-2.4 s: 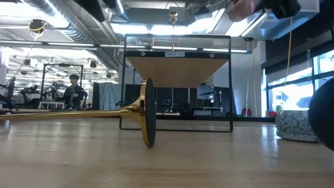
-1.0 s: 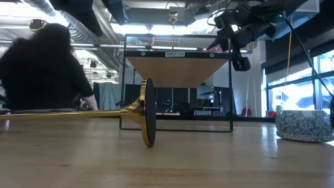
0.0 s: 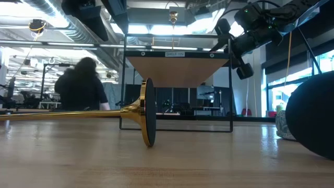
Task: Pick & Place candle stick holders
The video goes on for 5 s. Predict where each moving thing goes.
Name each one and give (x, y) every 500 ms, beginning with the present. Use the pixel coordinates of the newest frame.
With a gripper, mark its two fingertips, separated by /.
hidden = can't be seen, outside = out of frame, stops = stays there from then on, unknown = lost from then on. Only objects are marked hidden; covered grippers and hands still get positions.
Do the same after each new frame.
candlestick holder with round black base: (316, 115) hidden hidden hidden (327, 114) (321, 115) (321, 115) (326, 115) hidden hidden (328, 113)
robot's right gripper: (204, 57)/(209, 68) (202, 57)/(207, 67) (196, 58)/(202, 68) (195, 56)/(202, 67) (193, 52)/(199, 63) (192, 55)/(198, 67) (188, 54)/(199, 73) (191, 56)/(201, 75) (193, 56)/(204, 75) (195, 56)/(205, 76) (201, 63)/(213, 82)

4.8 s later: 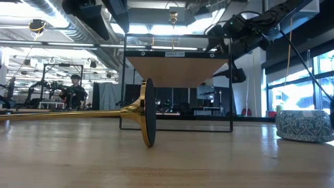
candlestick holder with round black base: (332, 112) (322, 115) (318, 115) hidden hidden hidden (332, 112) (326, 114) (320, 115) (324, 115) hidden
robot's right gripper: (198, 59)/(208, 78) (202, 58)/(212, 77) (203, 49)/(212, 68) (223, 46)/(233, 64) (226, 58)/(227, 58) (215, 61)/(215, 61) (207, 62)/(207, 62) (206, 63)/(206, 63) (208, 68)/(208, 68) (206, 67)/(206, 67) (205, 66)/(205, 66)

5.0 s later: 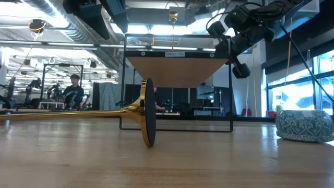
candlestick holder with round black base: hidden hidden hidden hidden (319, 115) (319, 115) hidden hidden hidden (330, 112) (324, 115)
robot's left gripper: (108, 39)/(124, 34) (108, 39)/(125, 34) (103, 38)/(116, 31) (80, 26)/(85, 11) (62, 17)/outside (48, 19)/outside (42, 5)/outside (37, 40)/outside (130, 57)/outside outside outside
robot's right gripper: (205, 66)/(205, 66) (205, 63)/(205, 64) (207, 35)/(207, 35) outside outside outside outside outside outside outside outside

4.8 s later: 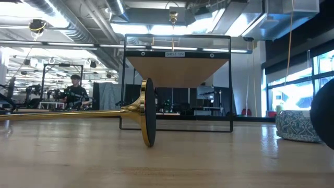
tall gold candlestick holder: (78, 113) (78, 113) (78, 113) (78, 113) (78, 113) (78, 113) (78, 113) (78, 113) (78, 113) (78, 113) (76, 107)
robot's left gripper: outside outside outside outside outside (99, 0)/outside (61, 56)/(15, 42) (31, 97)/outside (37, 99)/outside (18, 122)/outside outside

